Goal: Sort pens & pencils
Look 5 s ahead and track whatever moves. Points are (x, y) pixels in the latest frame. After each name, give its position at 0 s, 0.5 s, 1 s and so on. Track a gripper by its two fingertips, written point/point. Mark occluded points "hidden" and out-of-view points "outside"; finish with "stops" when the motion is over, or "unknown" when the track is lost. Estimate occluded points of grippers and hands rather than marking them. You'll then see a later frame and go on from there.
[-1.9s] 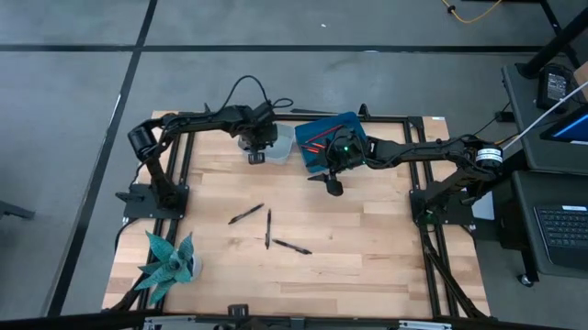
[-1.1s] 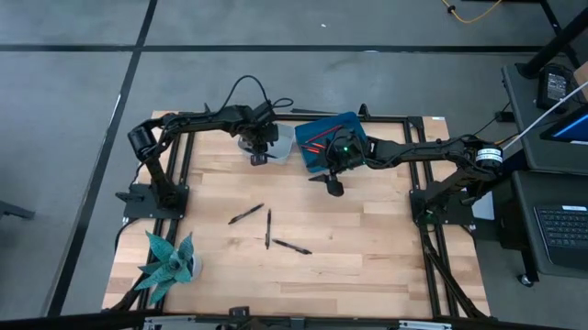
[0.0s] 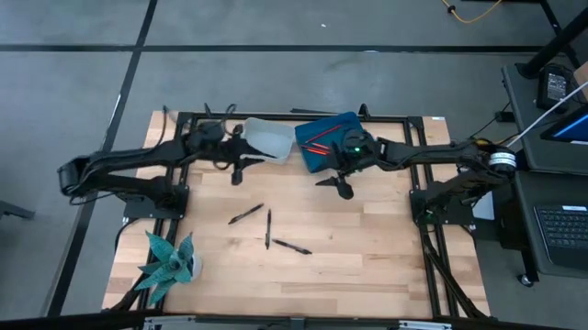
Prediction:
robot's left gripper: (264, 155)/(264, 160) (258, 177)/(257, 181) (256, 193)/(255, 198) (253, 199)/(252, 203) (249, 201)/(250, 205) (242, 205)/(243, 209) (246, 210)/(248, 214) (244, 214)/(246, 218) (243, 216)/(244, 219) (244, 217)/(244, 217) (247, 214)/(247, 215)
robot's right gripper: (315, 185)/(312, 173) (335, 193)/(331, 179) (337, 204)/(333, 191) stops

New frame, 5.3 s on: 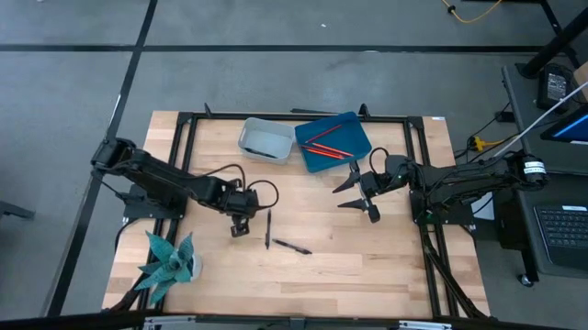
black pen: (250, 209) (249, 201) (247, 194) (246, 186) (244, 173) (243, 156) (249, 144) (257, 137) (261, 141) (261, 138) (263, 144)
robot's left gripper: (248, 211)/(248, 212) (247, 206)/(247, 206) (249, 194)/(249, 194) (248, 186)/(248, 186) (247, 175)/(247, 176) (245, 153)/(245, 153) (249, 144)/(249, 145) (259, 135)/(260, 135) (262, 142)/(262, 142) (260, 139)/(260, 139) (263, 146)/(263, 147)

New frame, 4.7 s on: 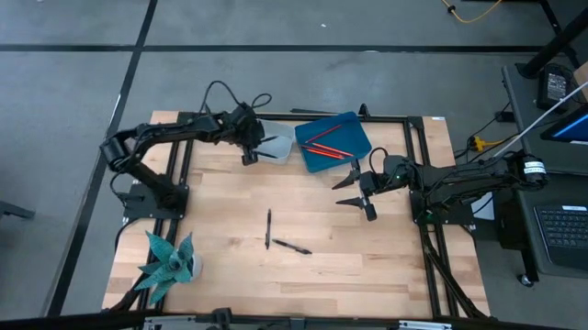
robot's left gripper: (260, 143)/(260, 144) (264, 147)/(264, 147) (263, 145)/(264, 148) (263, 141)/(264, 144) (280, 159)/(279, 162) (265, 179)/(265, 183) (258, 196)/(258, 200) (249, 206)/(250, 210) stops
robot's right gripper: (336, 203)/(332, 189) (336, 203)/(332, 190) (336, 203)/(332, 190) (336, 203)/(333, 190) (337, 205)/(333, 192) (334, 202)/(332, 189) (316, 219)/(314, 205) (295, 236)/(294, 222) (294, 247)/(296, 234) (292, 252)/(294, 240) (291, 255)/(292, 242)

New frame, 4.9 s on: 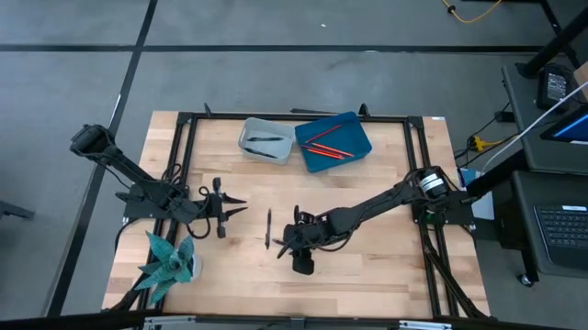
black pen: (292, 247) (292, 247) (292, 245) (292, 244) (293, 242) (294, 236) (297, 225) (300, 214) (300, 207) (297, 204) (288, 219)
robot's left gripper: (247, 203)/(248, 207) (247, 203)/(248, 207) (247, 203)/(248, 207) (247, 203)/(248, 207) (247, 203)/(248, 207) (248, 203)/(248, 207) (248, 203)/(248, 207) (252, 202)/(252, 206) (262, 194)/(262, 199) (281, 191)/(281, 197) (294, 197)/(293, 202)
robot's right gripper: (291, 255)/(292, 242) (292, 257)/(293, 245) (297, 249)/(297, 244) (297, 247)/(297, 246) (296, 248)/(296, 246) (294, 233)/(294, 232) (299, 226)/(299, 224) (299, 214)/(299, 213) (298, 208)/(298, 207) (294, 205)/(293, 203) (293, 203)/(293, 203)

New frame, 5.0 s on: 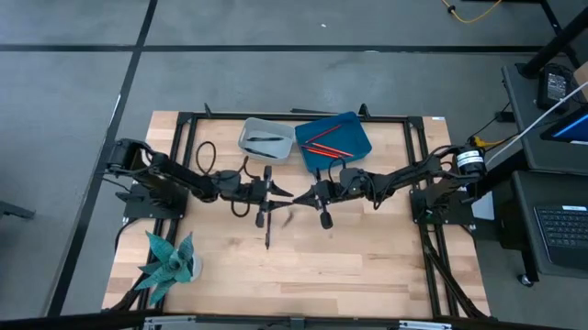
black pen: (288, 219) (296, 291) (296, 291) (296, 291) (296, 291) (296, 291) (293, 288) (290, 285) (287, 282) (286, 253) (287, 229)
robot's left gripper: (294, 197)/(293, 202) (296, 195)/(296, 201) (294, 192)/(293, 197) (277, 189)/(277, 194) (273, 194)/(272, 200) (270, 196)/(269, 201) (269, 199)/(269, 204) (269, 203)/(268, 208) (269, 203)/(268, 208) (269, 202)/(268, 208) (271, 188)/(271, 194)
robot's right gripper: (293, 203)/(293, 203) (295, 206)/(295, 205) (302, 222)/(301, 219) (303, 240)/(300, 230) (301, 257)/(297, 247) (303, 277)/(298, 267) (304, 286)/(299, 276) (306, 283)/(303, 274) (303, 273)/(303, 271) (304, 245)/(304, 243) (303, 231)/(303, 229)

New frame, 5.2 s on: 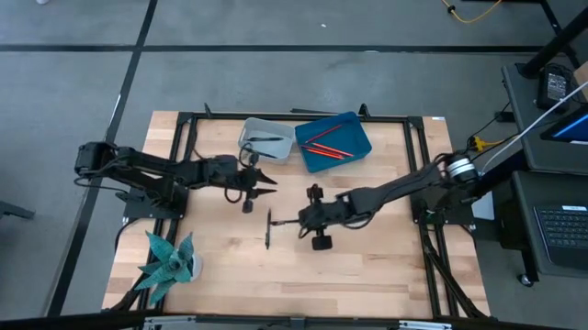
black pen: (288, 222) (285, 201) (266, 204) (266, 204) (266, 204) (266, 204) (267, 204) (268, 200) stops
robot's left gripper: (277, 184)/(277, 190) (270, 174)/(269, 180) (270, 175)/(270, 181) (269, 177)/(269, 182) (264, 190)/(263, 195) (264, 204)/(263, 209) (266, 207)/(265, 212) (268, 203)/(267, 208) (266, 197)/(265, 203) (268, 193)/(267, 198) (267, 198)/(266, 202)
robot's right gripper: (302, 223)/(301, 222) (301, 200)/(301, 200) (301, 197)/(301, 196) (292, 199)/(291, 193) (295, 191)/(295, 186) (296, 193)/(295, 187) (296, 194)/(296, 188) (298, 197)/(297, 191) stops

